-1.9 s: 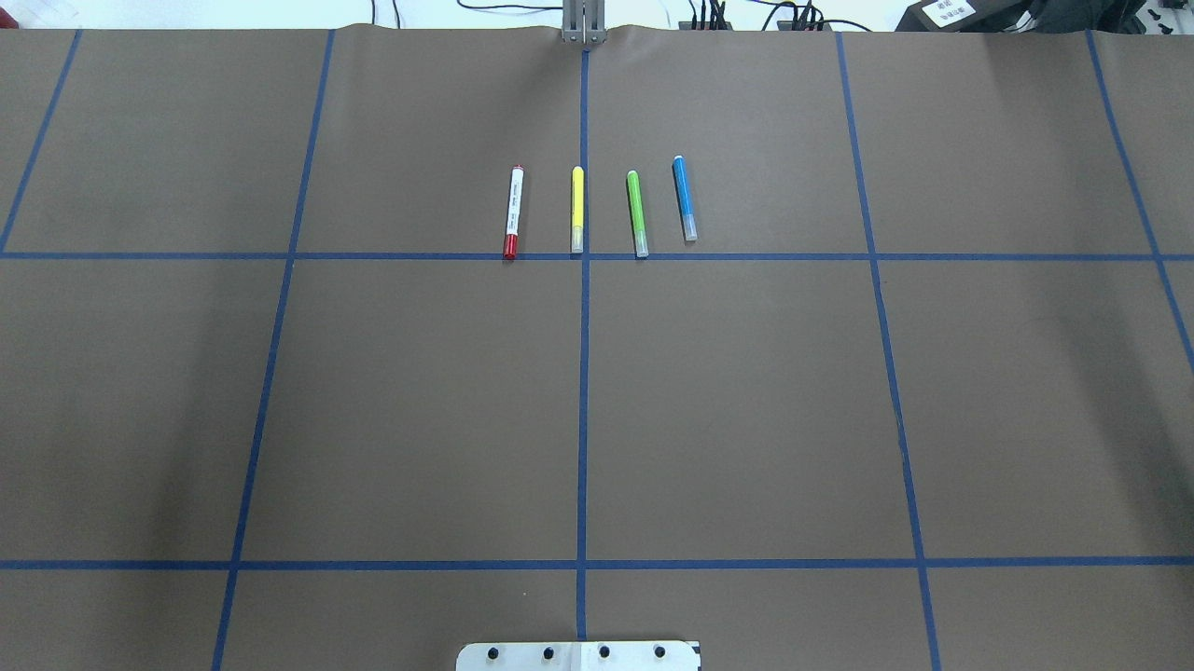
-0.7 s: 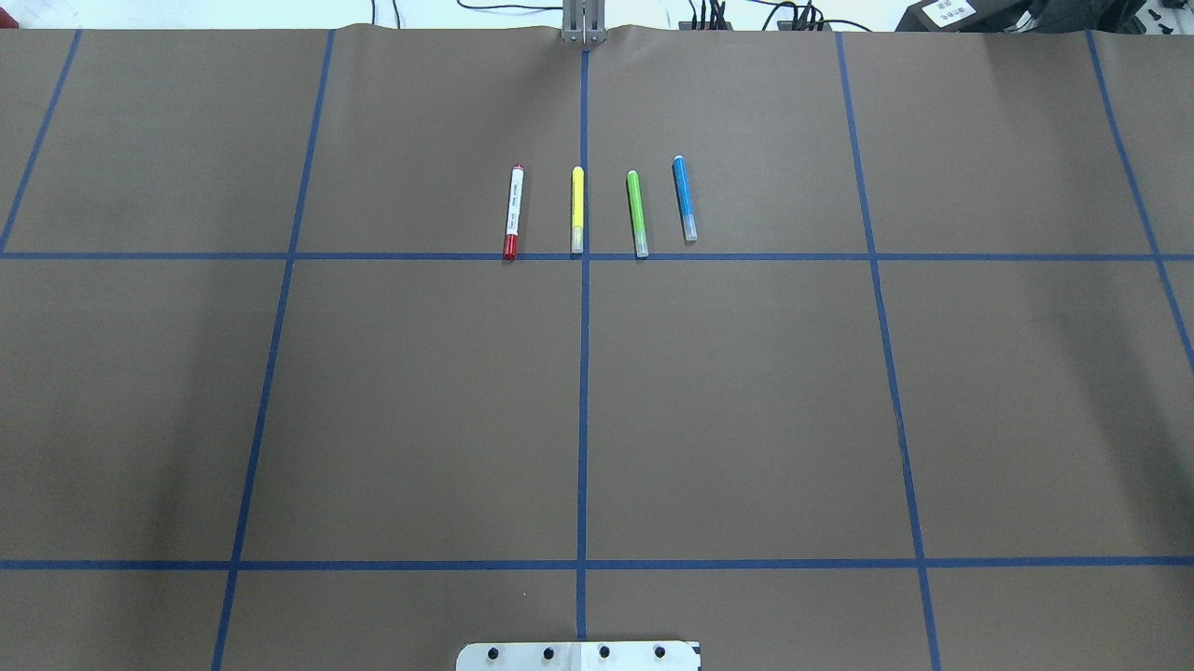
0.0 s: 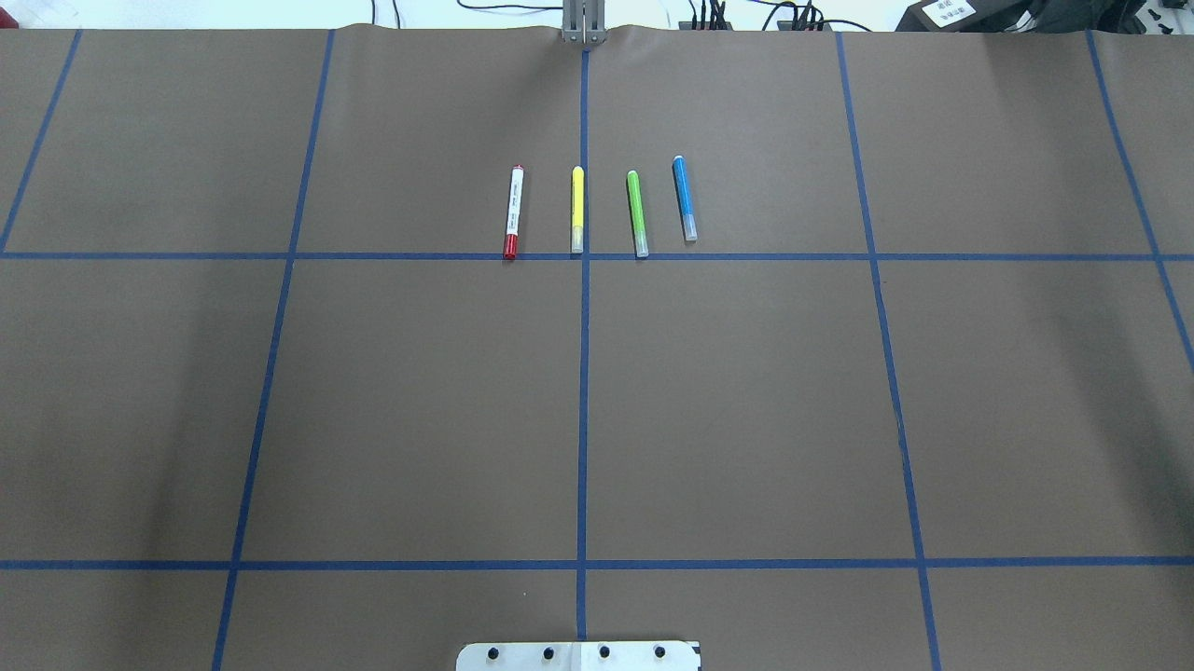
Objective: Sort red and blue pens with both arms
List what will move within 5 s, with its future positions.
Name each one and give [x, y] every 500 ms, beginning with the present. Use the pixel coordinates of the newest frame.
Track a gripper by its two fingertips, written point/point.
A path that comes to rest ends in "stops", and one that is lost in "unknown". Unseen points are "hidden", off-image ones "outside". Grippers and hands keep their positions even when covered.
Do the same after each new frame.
robot's left gripper: outside outside outside outside [88, 143]/[163, 165] [301, 156]/[370, 168] [435, 167]/[501, 170] [485, 220]/[544, 224] [490, 232]/[541, 236] [490, 234]/[529, 237] [503, 235]/[516, 236]
robot's right gripper: outside outside outside [1170, 202]/outside [1116, 203]/[1187, 201] [983, 181]/[1054, 180] [893, 169]/[966, 166] [860, 158]/[932, 160] [855, 160]/[927, 162] [849, 158]/[920, 161] [847, 156]/[917, 160]

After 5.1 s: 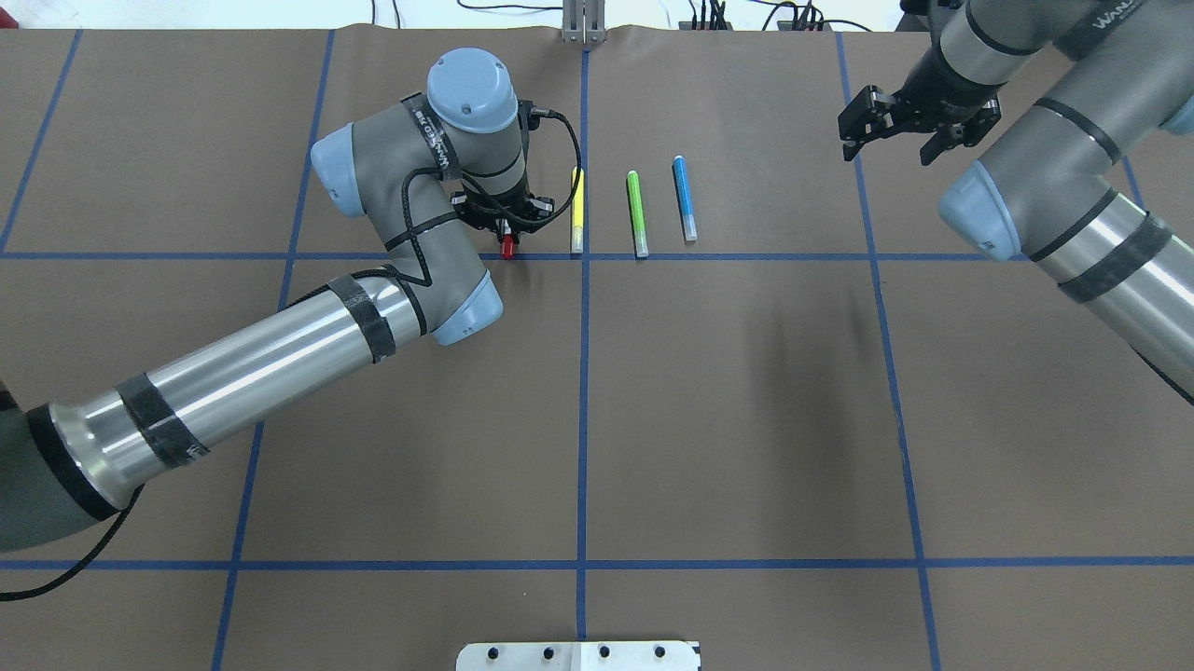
white marker with red cap: [507, 213] [484, 175] [426, 129] [367, 89] [332, 79] [325, 76] [320, 73] stops
robot's left gripper: [504, 235]/[514, 236] [488, 203]/[500, 203] [442, 145]/[454, 144] [377, 111]/[389, 110] [342, 105]/[354, 105] [336, 103]/[349, 102] [334, 98]/[347, 97] stops
robot's right gripper: [847, 156]/[917, 160] [837, 150]/[908, 154] [769, 160]/[840, 165] [711, 161]/[781, 165] [677, 180]/[744, 179] [675, 193]/[733, 191] [677, 201]/[719, 199] [671, 220]/[709, 216] [677, 225]/[708, 221] [678, 224]/[702, 221] [683, 223]/[693, 222]

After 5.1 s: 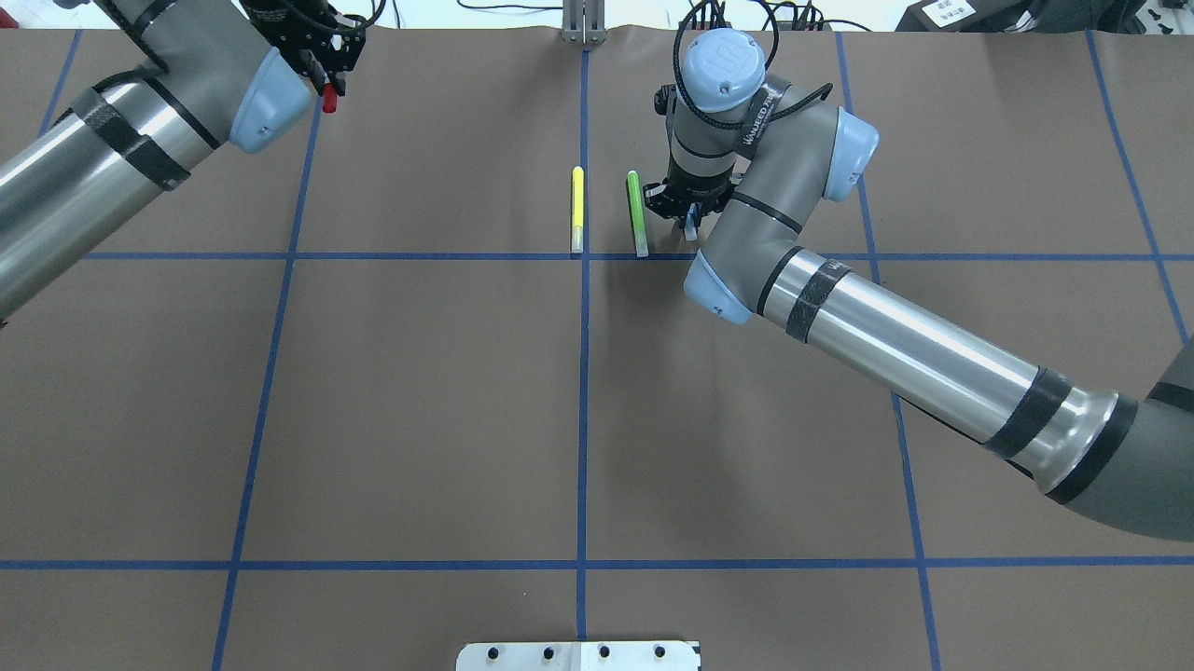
white marker with red cap: [315, 67] [316, 67] [316, 67] [296, 63] [276, 59] [218, 52] [81, 40] [0, 34] hidden hidden hidden
blue pen: [688, 199] [688, 199] [690, 197] [709, 159] [728, 122] [787, 101] [930, 112] [1015, 119] hidden hidden hidden
robot's left gripper: [329, 92]/[342, 92] [330, 91]/[343, 91] [330, 91]/[343, 90] [329, 89]/[341, 89] [321, 91]/[334, 90] [251, 76]/[264, 75] [114, 49]/[127, 50] outside outside outside outside
robot's right gripper: [683, 223]/[694, 222] [683, 224]/[694, 222] [680, 223]/[699, 221] [682, 212]/[692, 211] [681, 161]/[692, 161] [772, 127]/[783, 127] [923, 145]/[934, 142] [1085, 155]/[1096, 148] outside outside outside

